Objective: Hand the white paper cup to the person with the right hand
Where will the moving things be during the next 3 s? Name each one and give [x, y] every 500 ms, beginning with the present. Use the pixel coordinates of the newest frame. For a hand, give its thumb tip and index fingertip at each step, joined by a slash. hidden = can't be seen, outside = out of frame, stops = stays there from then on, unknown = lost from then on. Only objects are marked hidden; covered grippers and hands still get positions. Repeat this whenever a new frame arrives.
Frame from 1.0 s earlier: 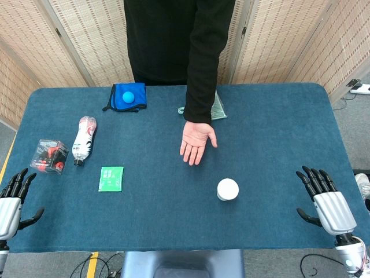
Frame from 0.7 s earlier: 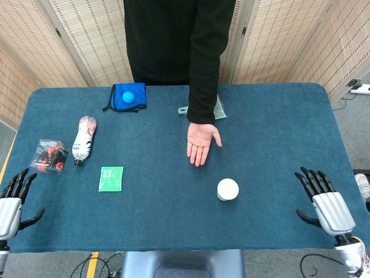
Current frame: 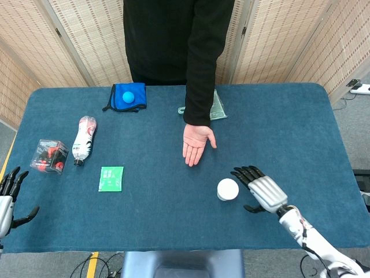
white paper cup: [228, 189] [228, 189] [221, 184] [208, 161] [200, 146] [200, 144] [201, 142]
left robot hand: [39, 207]/[28, 171] [31, 207]/[17, 171] [30, 207]/[17, 171] [30, 206]/[17, 171] [28, 205]/[14, 170] [30, 205]/[17, 170] [35, 207]/[23, 171]
right robot hand: [244, 206]/[231, 173] [224, 200]/[212, 172] [219, 189]/[209, 172] [205, 169]/[195, 149] [197, 158]/[186, 134] [212, 170]/[200, 134] [254, 186]/[246, 151]
person's hand: [216, 148]/[195, 164] [217, 150]/[197, 167] [217, 151]/[197, 169] [217, 151]/[198, 168] [215, 150]/[199, 167] [213, 149]/[201, 164] [210, 153]/[201, 164]

